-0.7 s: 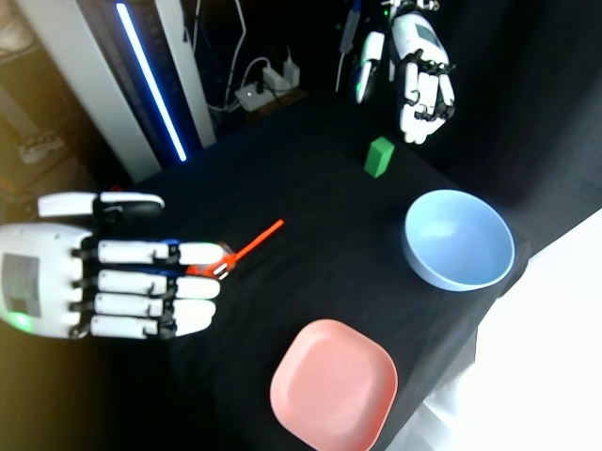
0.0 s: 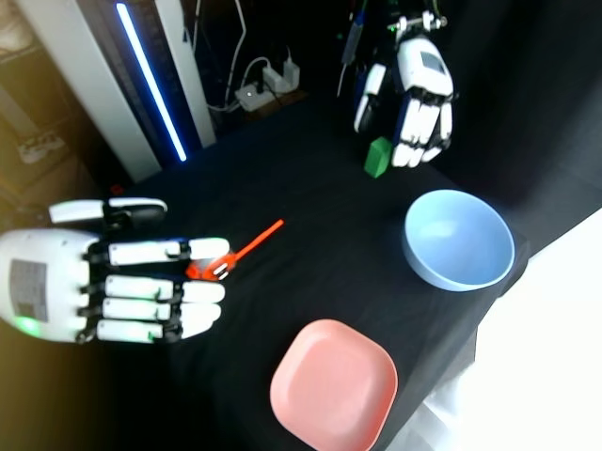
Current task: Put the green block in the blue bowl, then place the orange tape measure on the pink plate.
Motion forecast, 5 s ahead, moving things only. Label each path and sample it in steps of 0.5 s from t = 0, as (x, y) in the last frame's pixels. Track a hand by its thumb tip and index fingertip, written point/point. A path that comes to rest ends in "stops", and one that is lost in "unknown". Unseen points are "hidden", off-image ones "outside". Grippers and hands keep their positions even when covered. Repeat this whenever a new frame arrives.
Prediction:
green block: (379, 157) (379, 157) (379, 157) (382, 159) (402, 181) (431, 214) (447, 240) (451, 248) stops
orange tape measure: (214, 261) (214, 261) (214, 261) (214, 261) (214, 261) (214, 261) (214, 261) (214, 261) (214, 261) (219, 262) (222, 250)
left robot hand: (166, 208)/(229, 247) (167, 209)/(230, 248) (169, 211)/(231, 249) (170, 212)/(232, 248) (173, 215)/(235, 250) (177, 221)/(239, 256) (178, 220)/(242, 254) (187, 225)/(255, 246) (194, 249)/(251, 256) (201, 255)/(249, 261) (202, 243)/(252, 250)
right robot hand: (357, 130)/(397, 164) (361, 137)/(395, 171) (364, 145)/(393, 178) (370, 149)/(389, 171) (390, 171)/(413, 188) (417, 207)/(456, 225) (406, 204)/(462, 237) (373, 161)/(434, 198) (358, 136)/(412, 168) (359, 134)/(412, 165) (351, 130)/(406, 164)

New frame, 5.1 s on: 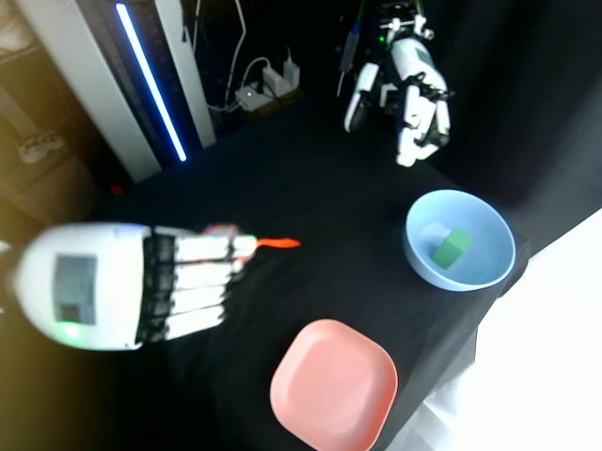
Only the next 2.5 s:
orange tape measure: (223, 246) (268, 313) (309, 369) (328, 381) (347, 394) (358, 401)
left robot hand: (202, 240)/(253, 247) (248, 299)/(299, 318) (273, 333)/(319, 363) (220, 263)/(234, 308) (166, 192)/(149, 253) (134, 150)/(98, 220)
right robot hand: (348, 130)/(404, 164) (340, 113)/(395, 140) (334, 97)/(392, 119) (341, 81)/(416, 108) (348, 64)/(439, 98) (353, 54)/(453, 91)

